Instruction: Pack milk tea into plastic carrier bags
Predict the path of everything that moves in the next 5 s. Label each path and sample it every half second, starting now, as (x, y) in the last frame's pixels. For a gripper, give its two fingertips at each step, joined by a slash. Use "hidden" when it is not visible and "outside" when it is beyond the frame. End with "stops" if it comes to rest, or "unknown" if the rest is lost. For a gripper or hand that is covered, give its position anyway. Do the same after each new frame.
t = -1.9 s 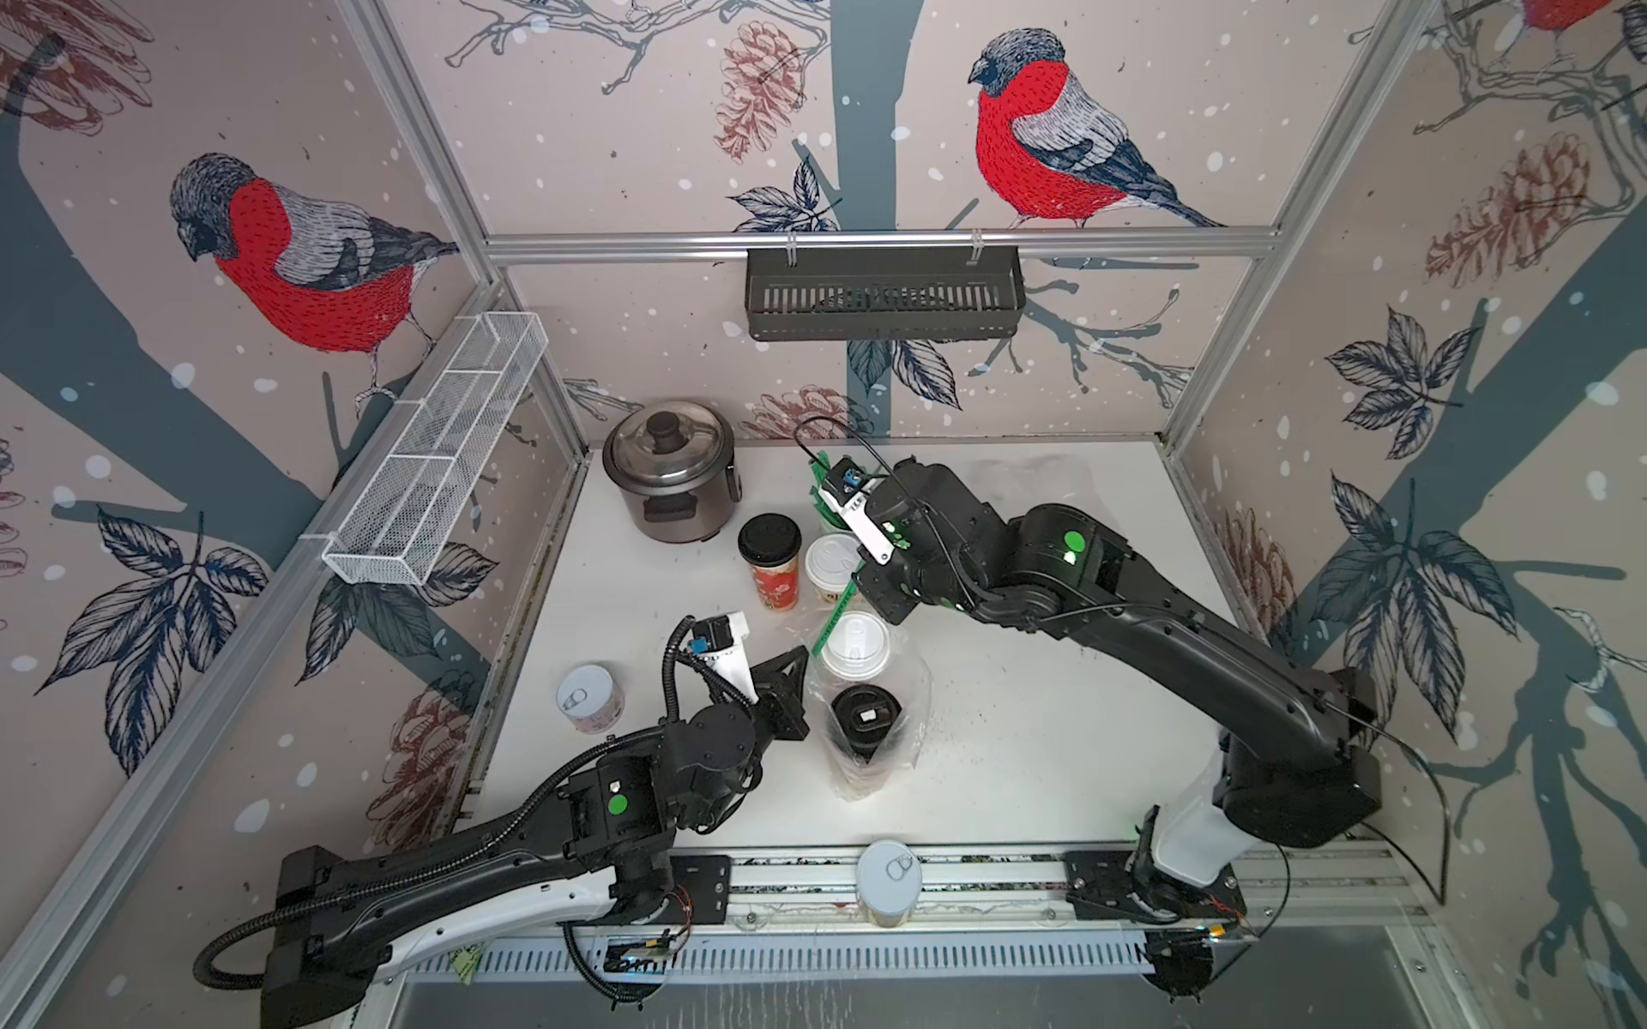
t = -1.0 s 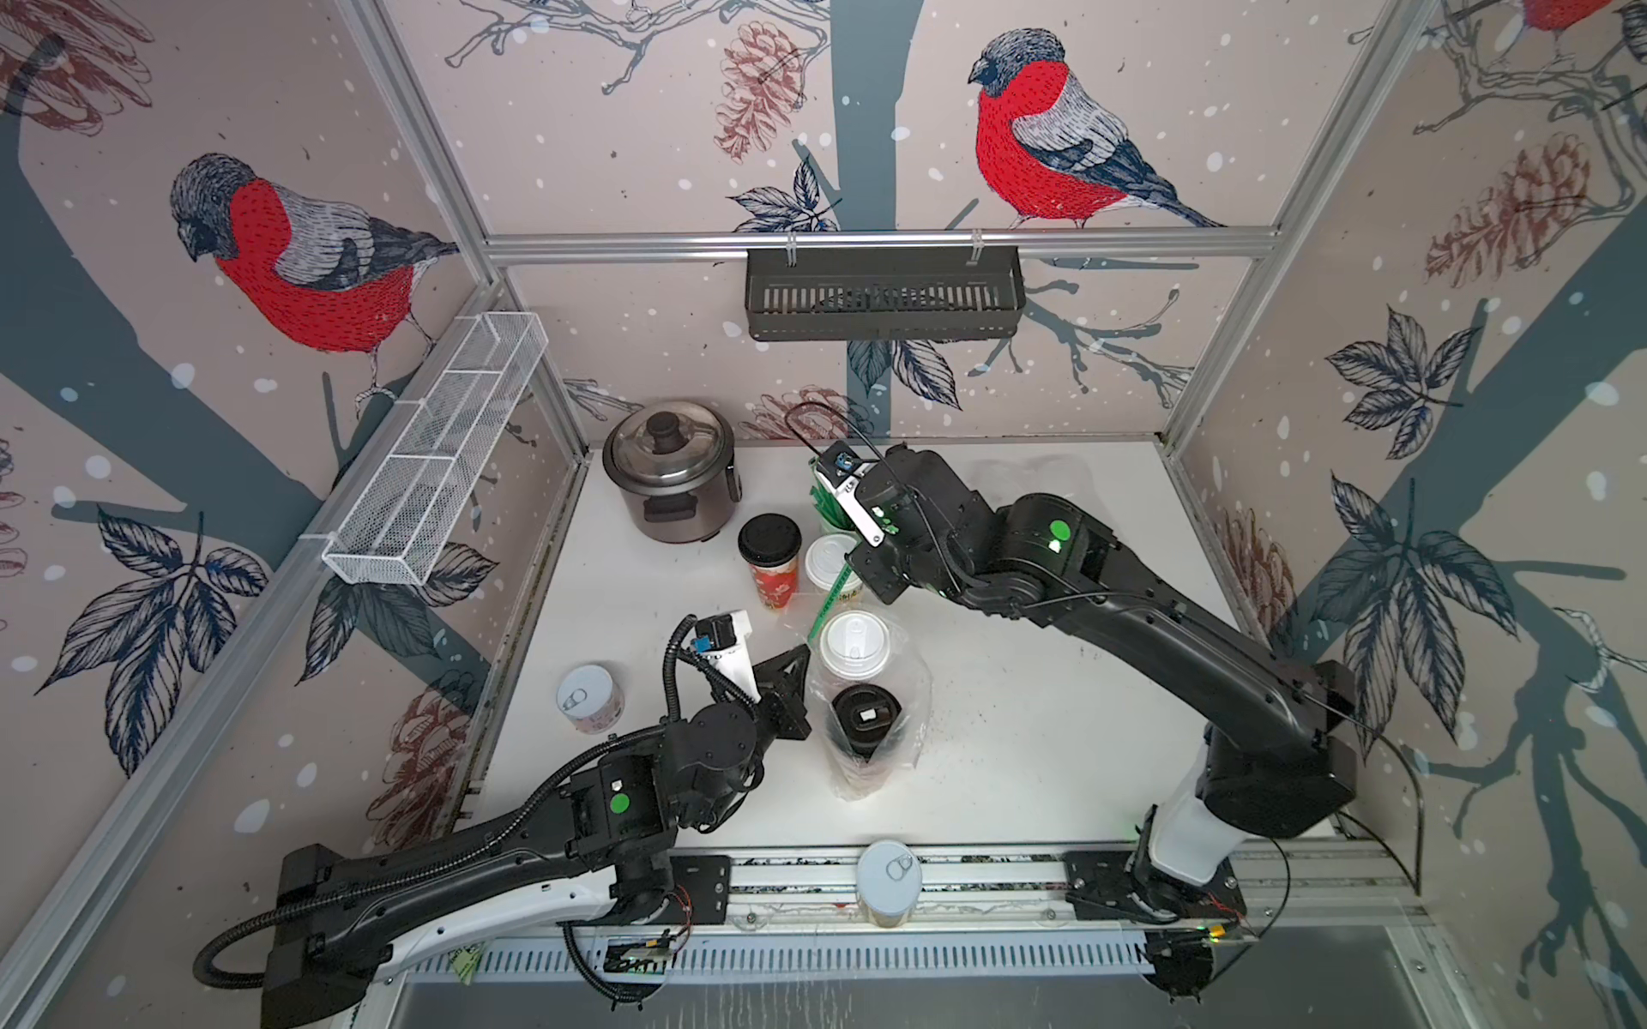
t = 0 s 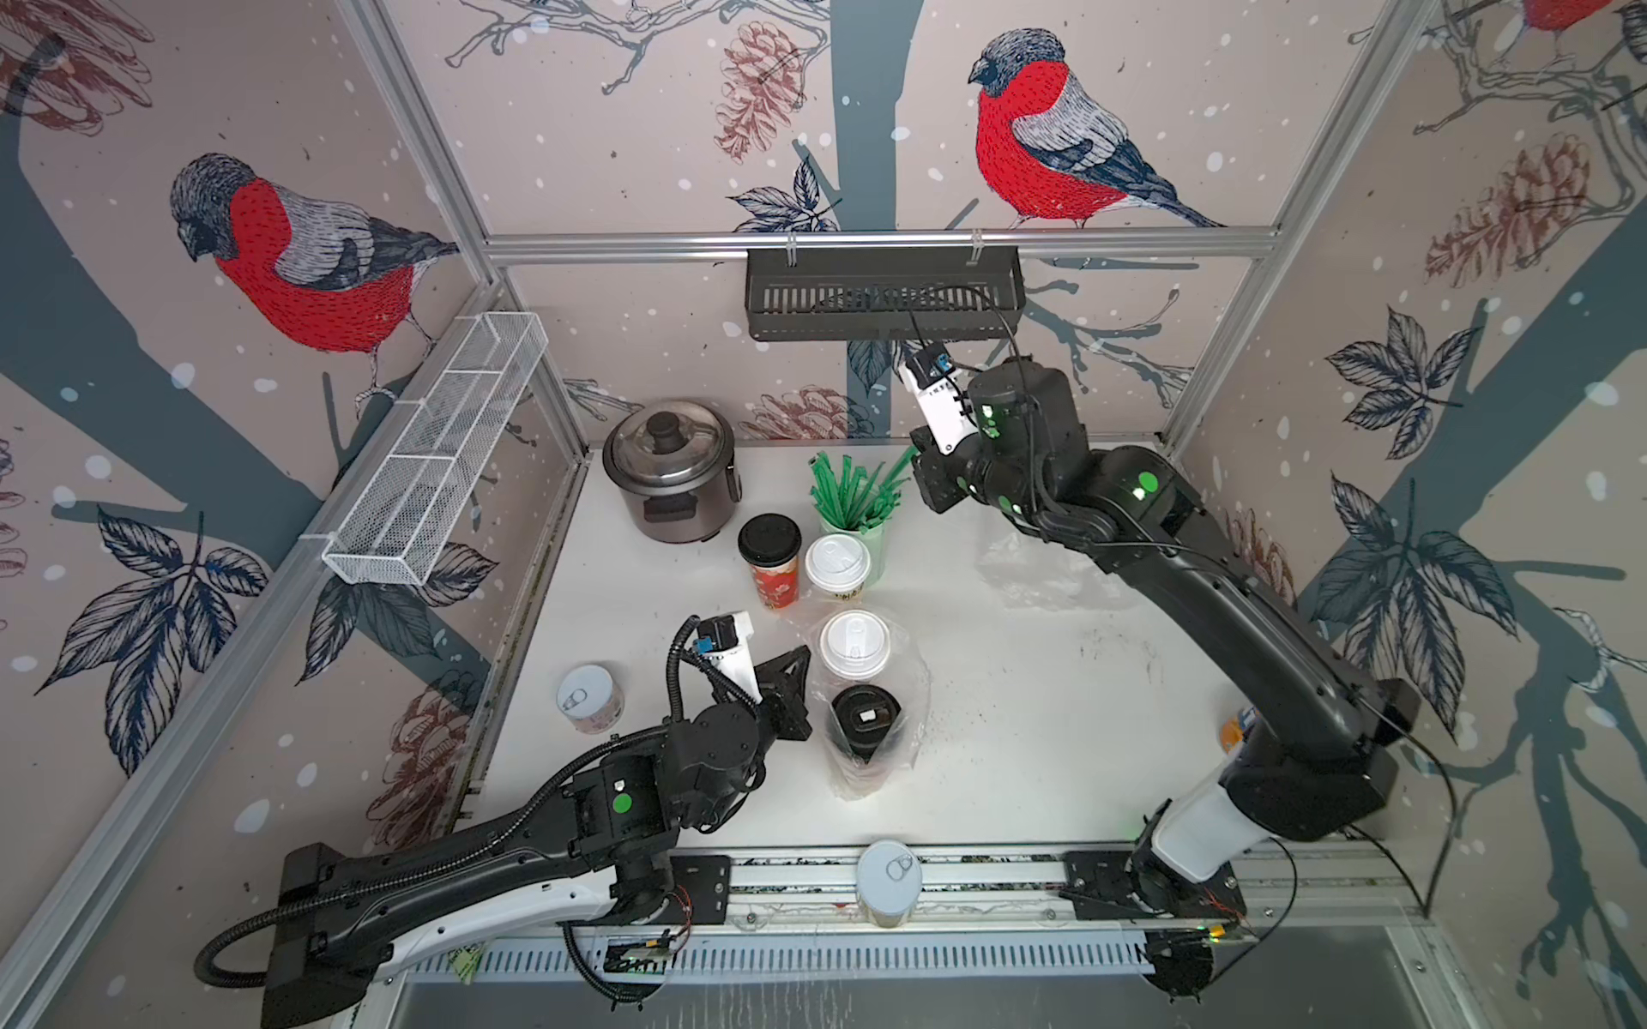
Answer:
green straw: (890, 478) (882, 488) (873, 497) (865, 507) (865, 507) (865, 507) (865, 507) (865, 507) (865, 507) (865, 507) (877, 581)
robot's right gripper: (913, 437)/(915, 436) (863, 445)/(865, 444) (840, 474)/(859, 463) (847, 502)/(871, 487) (849, 507)/(862, 498) (850, 502)/(862, 495) (848, 511)/(860, 503) (849, 509)/(860, 502) (854, 511)/(856, 510) (861, 477)/(863, 476) (895, 558)/(897, 556)

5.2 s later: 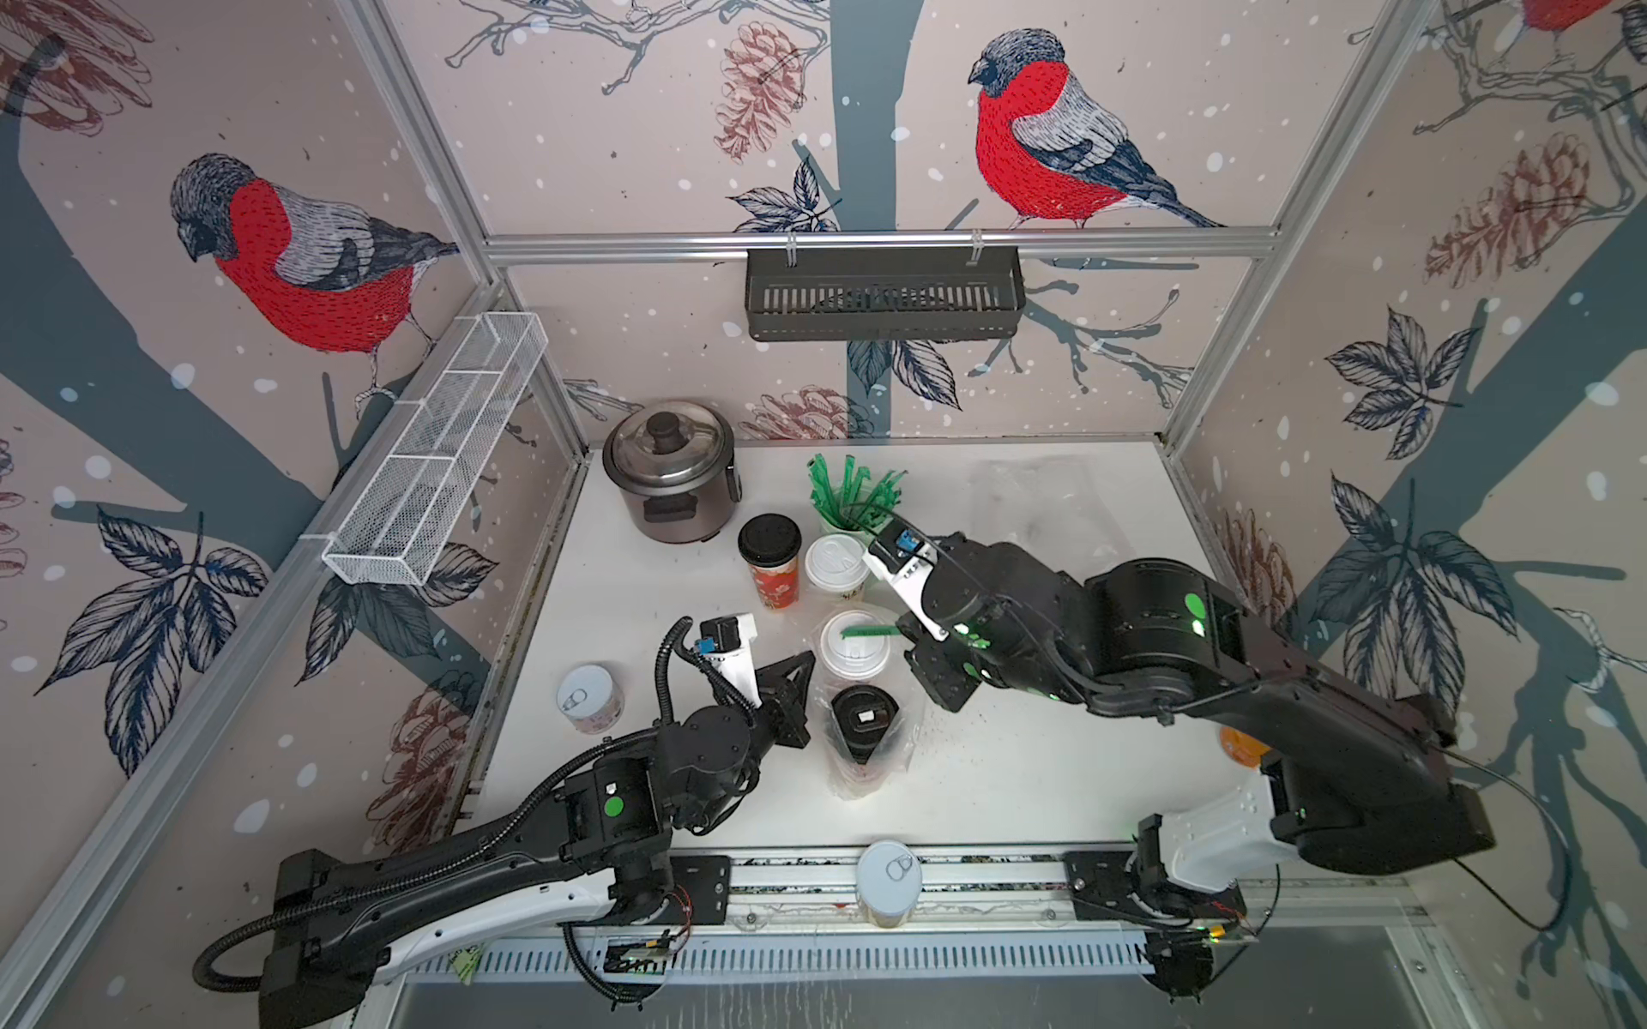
green straw: (885, 630) (872, 695) (877, 719) (880, 735) (880, 723) hidden (878, 731) (852, 738) stops
robot's right gripper: (901, 628)/(903, 626) (899, 689)/(901, 687) (888, 715)/(890, 713) (906, 717)/(908, 715) (876, 720)/(880, 715) (851, 737)/(864, 717) (884, 592)/(907, 575) (883, 484)/(914, 473) (844, 455)/(872, 447) (841, 481)/(870, 473) (834, 484)/(849, 479)

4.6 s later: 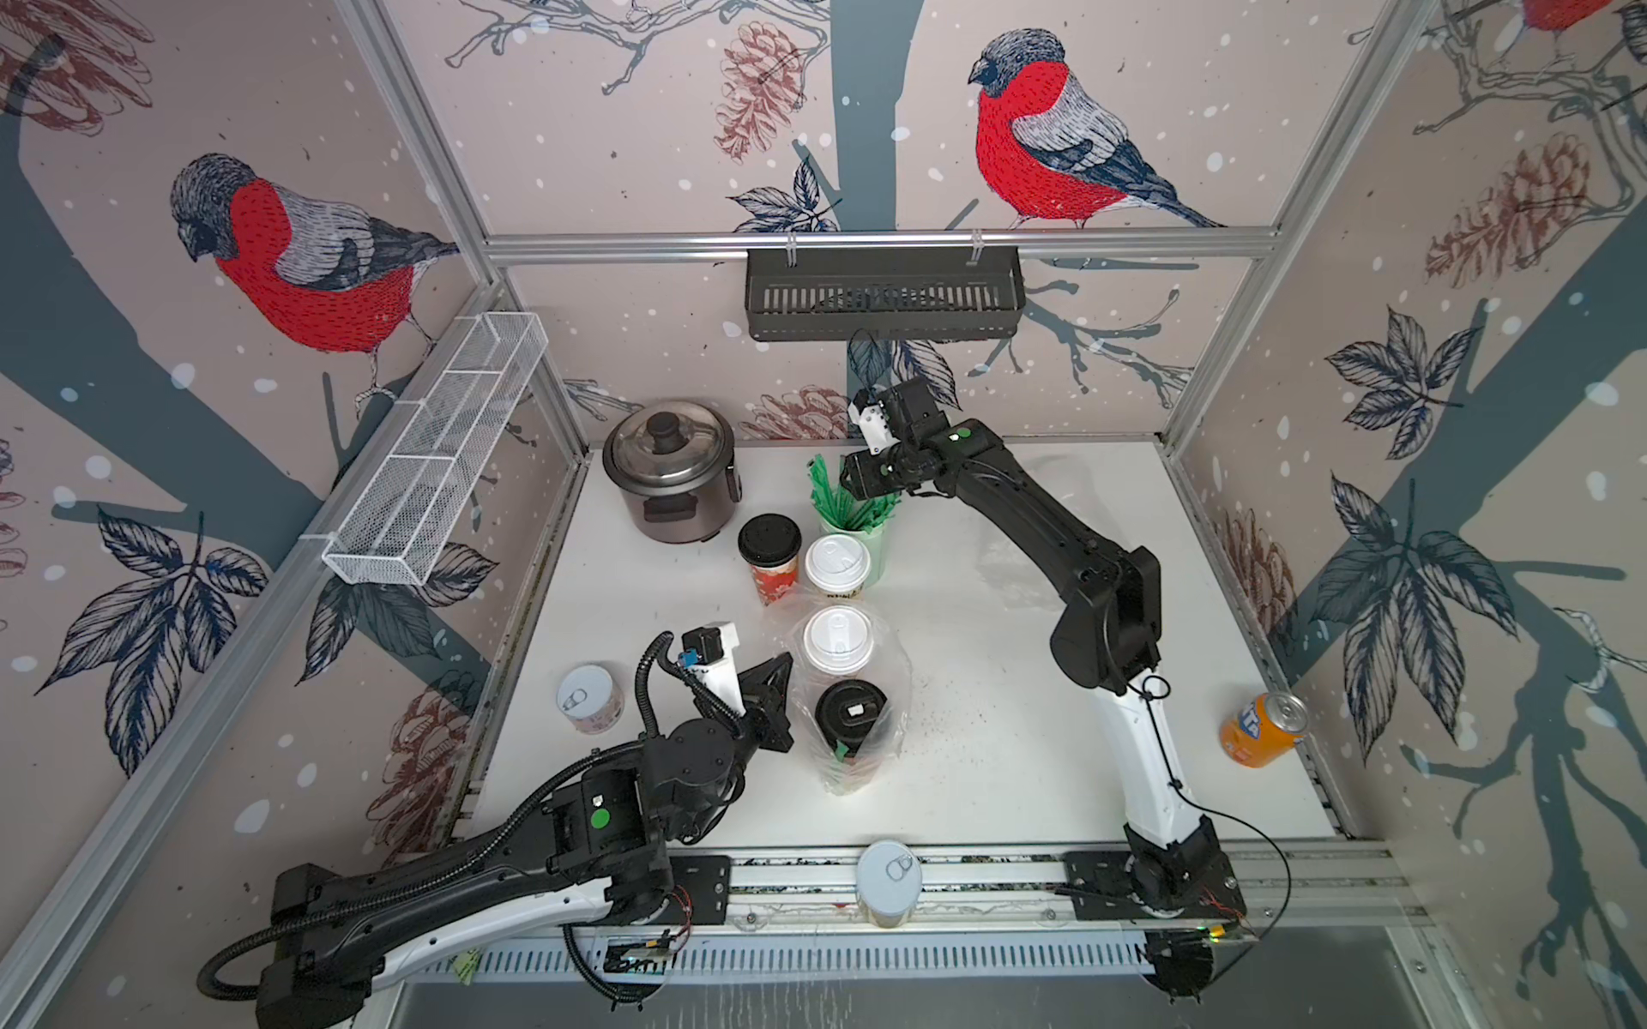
robot's right gripper: (839, 482)/(867, 475) (832, 485)/(845, 481) (839, 481)/(852, 477) (829, 480)/(842, 476) (832, 473)/(835, 472) (839, 475)/(846, 471) (860, 512)/(870, 507) (842, 469)/(860, 461) (851, 476)/(870, 469) (857, 502)/(875, 494) (862, 501)/(875, 496)

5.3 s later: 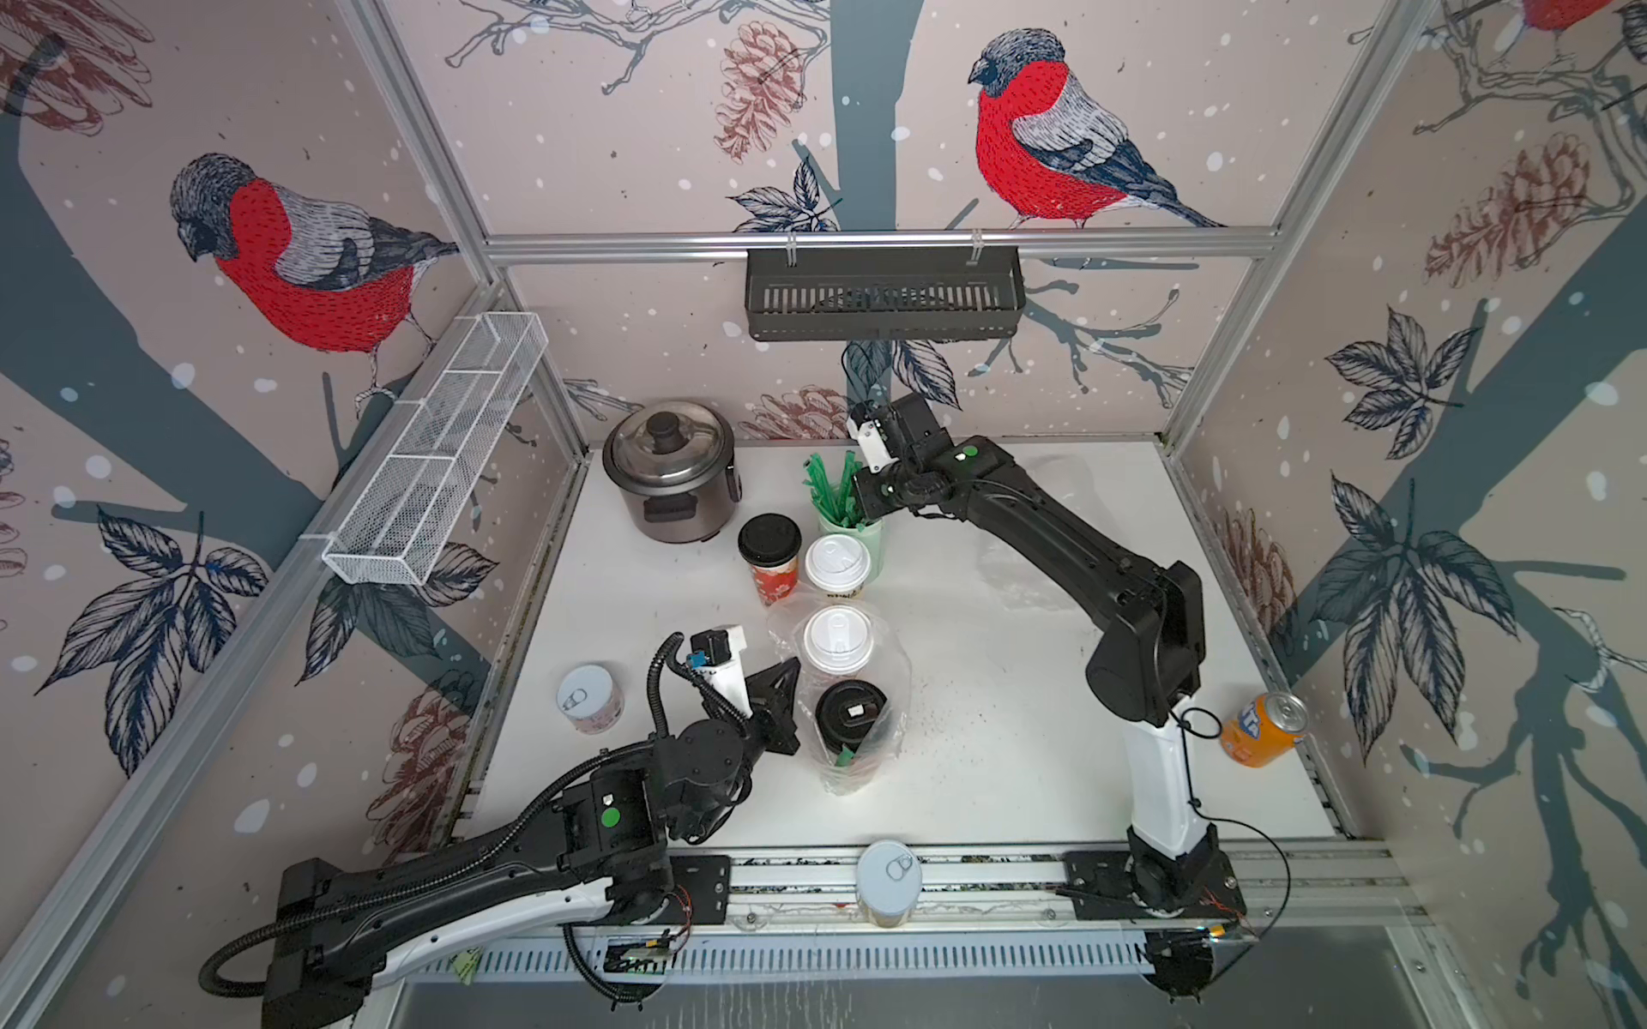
green straw: (857, 499) (857, 499) (861, 500) (865, 501) (862, 535) (847, 617) (823, 605) (808, 628) (806, 617) hidden hidden
robot's right gripper: (853, 495)/(865, 490) (850, 490)/(862, 486) (852, 477)/(854, 476) (862, 453)/(864, 452) (878, 529)/(880, 527) (851, 609)/(853, 607) (836, 592)/(838, 589) (815, 616)/(816, 614) (812, 596)/(814, 594) (816, 574)/(818, 572) (833, 584)/(835, 582)

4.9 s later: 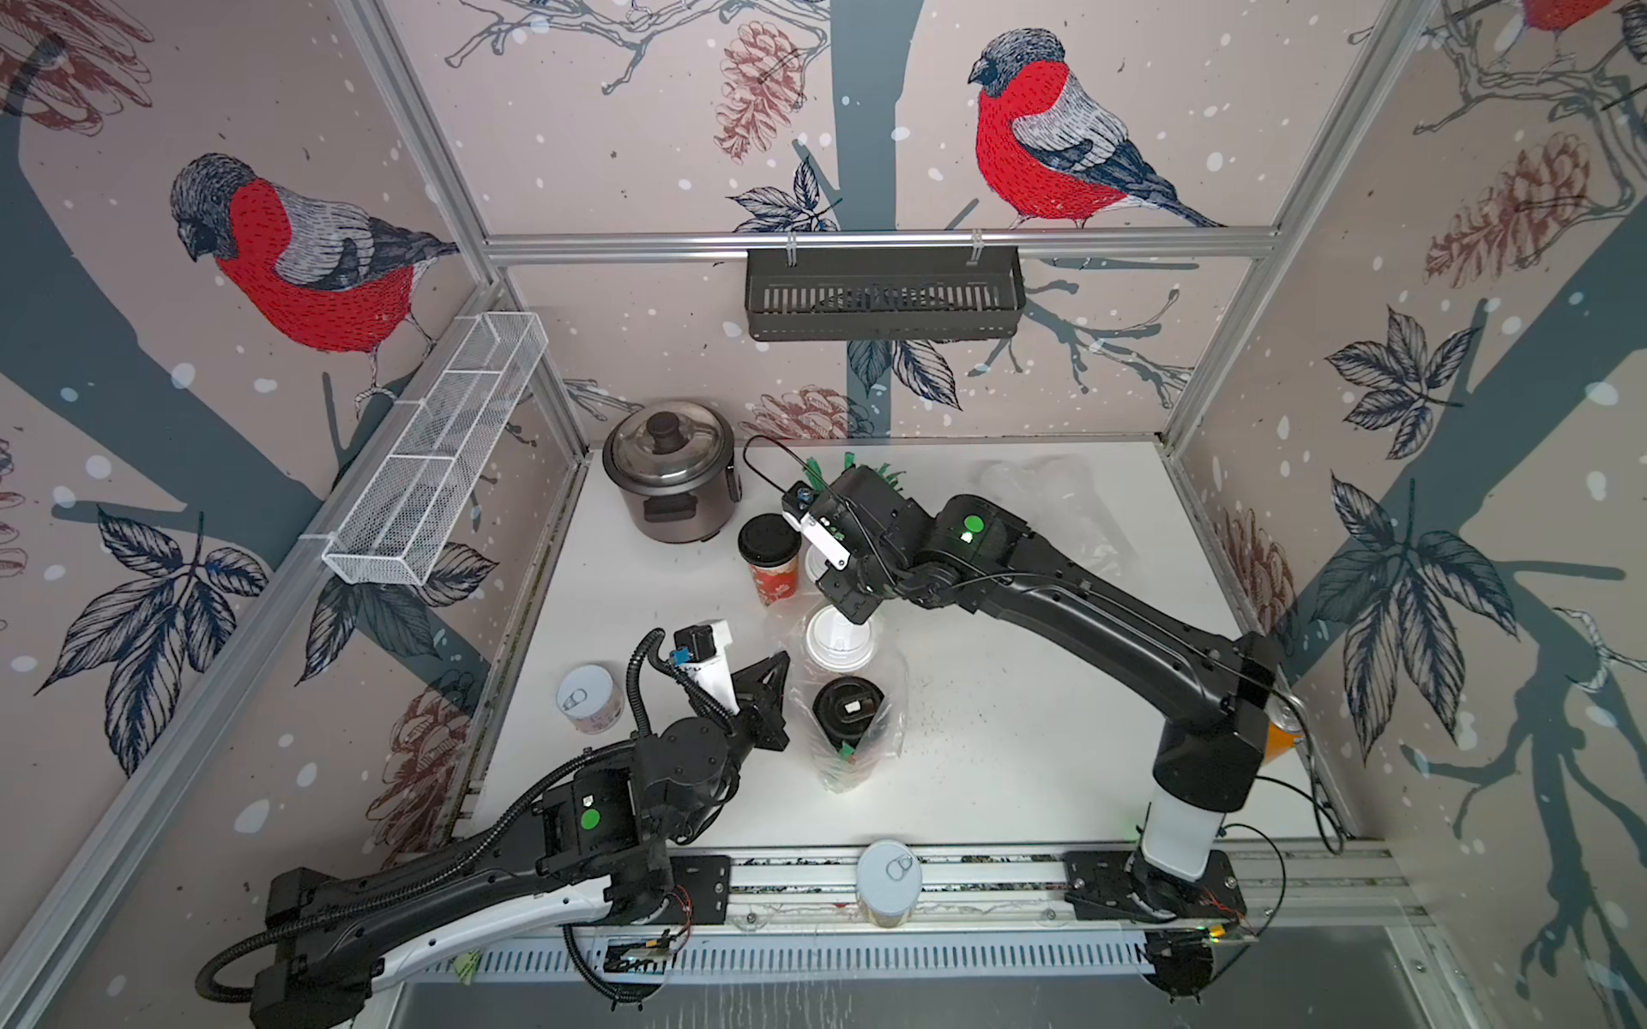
green straw: (852, 738) (852, 747) (852, 749) (852, 749) (854, 753) (854, 754) (854, 754) (938, 711) (980, 645) (979, 596) (960, 563)
green straw: hidden hidden (844, 602) (844, 602) (846, 602) (847, 602) (847, 602) (910, 553) hidden hidden hidden
clear plastic bag: (844, 697) (848, 701) (849, 702) (849, 702) (853, 704) (855, 705) (857, 705) (928, 662) (965, 603) (967, 560) (953, 532)
milk tea cup with black lid: (847, 728) (849, 734) (849, 736) (849, 736) (849, 736) (849, 736) (849, 736) (926, 689) (964, 623) (964, 578) (950, 550)
milk tea cup with white lid: (839, 659) (845, 665) (847, 666) (847, 666) (847, 666) (847, 666) (847, 666) (910, 626) hidden hidden hidden
robot's left gripper: (786, 656)/(787, 656) (784, 657)/(786, 657) (785, 657)/(786, 657) (788, 658)/(789, 658) (799, 660)/(800, 661) (806, 660)/(807, 660) (812, 660)/(814, 660) (891, 617)/(892, 618) (967, 523)/(969, 524) (977, 461)/(978, 462) (964, 429)/(966, 429)
robot's right gripper: (834, 574)/(835, 573) (838, 607)/(844, 600) (835, 584)/(859, 562) (871, 612)/(909, 584) (889, 662)/(928, 637) (875, 665)/(915, 637) (901, 661)/(906, 658) (969, 580)/(971, 580) (1020, 505)/(1022, 505) (1008, 459)/(1010, 459) (986, 436)/(987, 436)

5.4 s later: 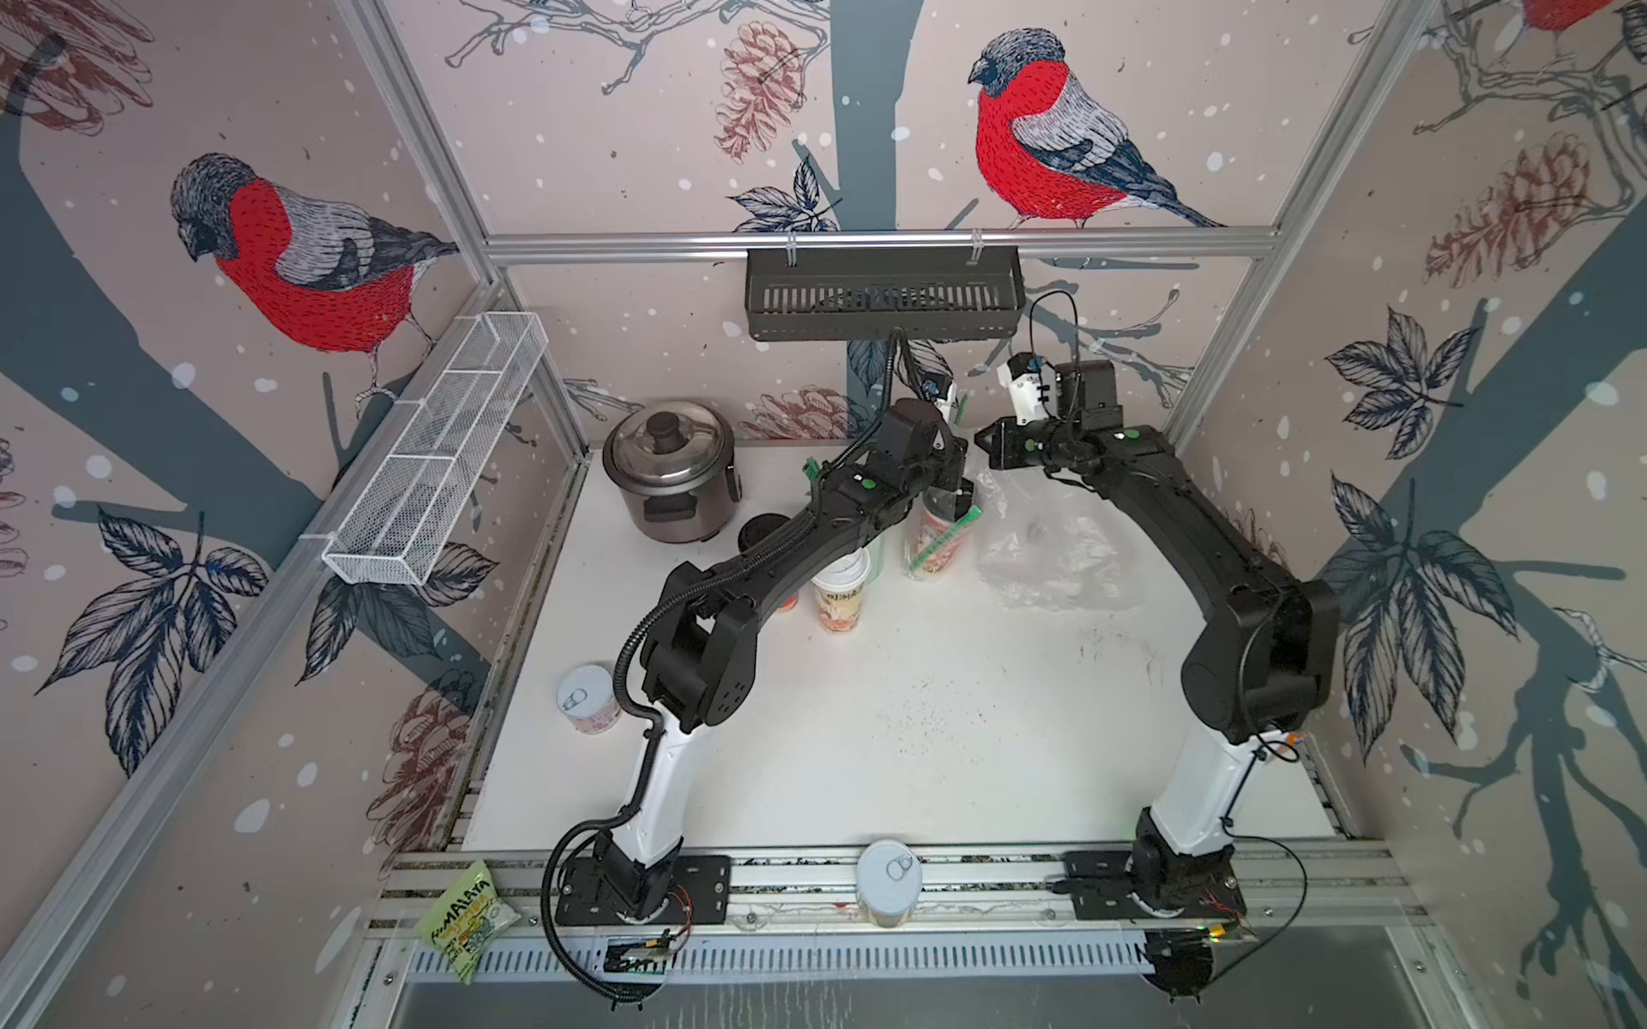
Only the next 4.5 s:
clear plastic bag: (1053, 538) (1053, 538) (1053, 538) (1053, 538) (1053, 538) (1053, 538) (1053, 538) (1053, 538) (1063, 576) (1049, 642)
robot's left gripper: (954, 438)/(955, 438) (946, 442)/(947, 442) (916, 435)/(957, 445) (904, 421)/(956, 436) (880, 418)/(933, 433) (843, 481)/(893, 499) (822, 501)/(871, 519) (822, 510)/(871, 527) (834, 534)/(878, 552) (920, 645)/(954, 675)
robot's right gripper: (975, 439)/(976, 439) (976, 432)/(977, 432) (959, 441)/(984, 439) (966, 439)/(1006, 437) (1059, 481)/(1104, 483) (1054, 576)/(1102, 582) (1028, 590)/(1073, 593) (1037, 603)/(1038, 603) (1046, 579)/(1048, 579) (1046, 618)/(1047, 618)

